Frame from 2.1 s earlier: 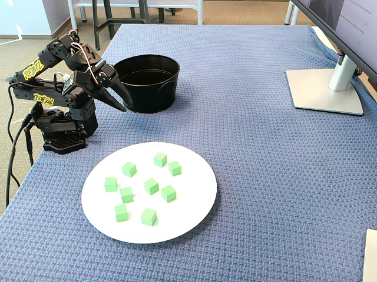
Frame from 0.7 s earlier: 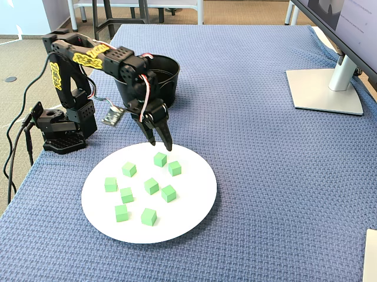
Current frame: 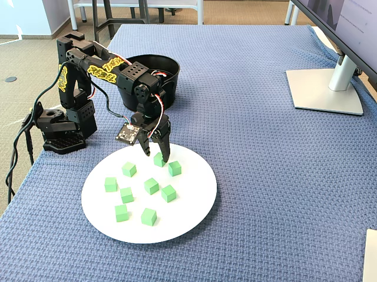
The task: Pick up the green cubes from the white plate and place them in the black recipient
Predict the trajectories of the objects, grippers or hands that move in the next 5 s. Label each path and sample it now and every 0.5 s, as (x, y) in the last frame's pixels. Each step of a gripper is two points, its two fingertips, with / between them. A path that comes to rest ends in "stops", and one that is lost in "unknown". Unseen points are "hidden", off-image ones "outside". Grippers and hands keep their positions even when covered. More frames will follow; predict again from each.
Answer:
green cube: (160, 159) (159, 160) (156, 159) (155, 126) (144, 74) (146, 78) hidden hidden hidden hidden hidden
gripper: (151, 158)/(160, 161) (154, 165)/(161, 167) (154, 161)/(157, 162) (156, 134)/(157, 134) (142, 69)/(143, 67) (142, 69)/(143, 68) (148, 66)/(161, 53) (170, 105)/(179, 102) (159, 154)/(168, 156) (164, 161)/(171, 168) (172, 162)/(180, 169)

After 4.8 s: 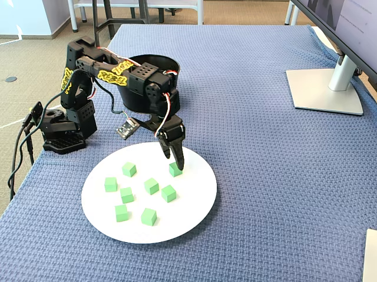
green cube: (176, 169) (176, 169) (174, 169) (167, 96) (154, 55) hidden hidden hidden hidden hidden hidden
gripper: (170, 160)/(178, 167) (173, 166)/(179, 172) (171, 167)/(172, 169) (164, 100)/(166, 100) (150, 56)/(151, 55) (152, 64)/(157, 59) (161, 68)/(185, 52) (167, 122)/(193, 121) (137, 135)/(159, 144) (122, 154)/(145, 161) (119, 163)/(140, 169)

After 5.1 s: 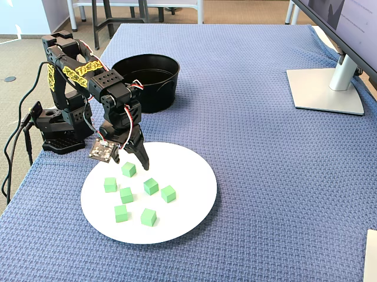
green cube: (129, 169) (129, 169) (129, 169) (129, 169) (130, 169) (141, 129) (149, 76) (154, 64) hidden hidden hidden
gripper: (120, 165)/(140, 170) (122, 171)/(139, 175) (121, 174)/(136, 178) (127, 169)/(141, 173) (128, 168)/(131, 169) (139, 137)/(141, 138) (149, 74)/(150, 73) (154, 66)/(155, 65) (152, 64)/(174, 47) (156, 114)/(172, 111) (119, 142)/(136, 144)

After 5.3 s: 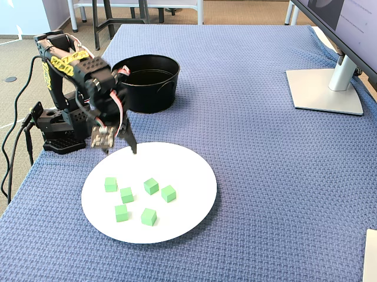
green cube: (111, 184) (111, 184) (111, 184) (110, 184) (125, 139) (142, 82) (149, 71) (151, 72) hidden hidden hidden
gripper: (110, 156)/(127, 156) (101, 178)/(119, 176) (104, 188)/(119, 186) (107, 190)/(109, 190) (121, 151)/(123, 150) (142, 83)/(144, 82) (151, 71)/(153, 70) (149, 67)/(168, 54) (150, 97)/(178, 90) (133, 159)/(160, 169) (134, 178)/(153, 189)

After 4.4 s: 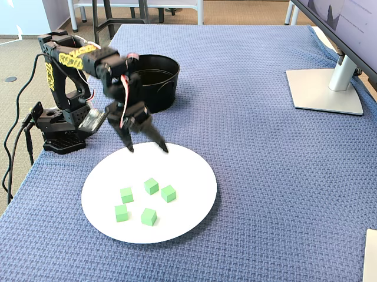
gripper: (135, 151)/(164, 158) (133, 176)/(152, 187) (137, 184)/(152, 193) (148, 179)/(162, 185) (146, 185)/(157, 190) (148, 181)/(159, 185) (147, 179)/(158, 184) (143, 185)/(153, 190) (142, 186)/(147, 189) (143, 189)/(150, 192) (148, 185)/(153, 188)

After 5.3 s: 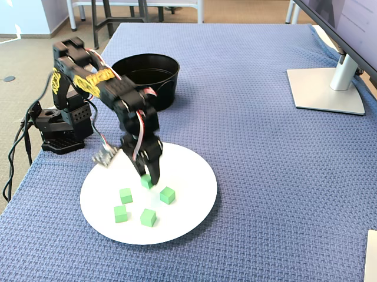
green cube: (148, 181) (150, 105) (148, 66) hidden hidden hidden hidden hidden hidden hidden hidden
green cube: (167, 196) (167, 196) (167, 196) (167, 196) (167, 196) (167, 196) (167, 196) (167, 195) (166, 195) (165, 194) (162, 167)
gripper: (149, 182)/(150, 182) (150, 108)/(152, 108) (148, 70)/(149, 68) (149, 68)/(163, 55) (166, 118)/(177, 117) (152, 172)/(160, 178) (158, 179)/(169, 184) (159, 192)/(169, 197) (161, 197)/(169, 201) (161, 200)/(162, 201) (156, 183)/(157, 184)

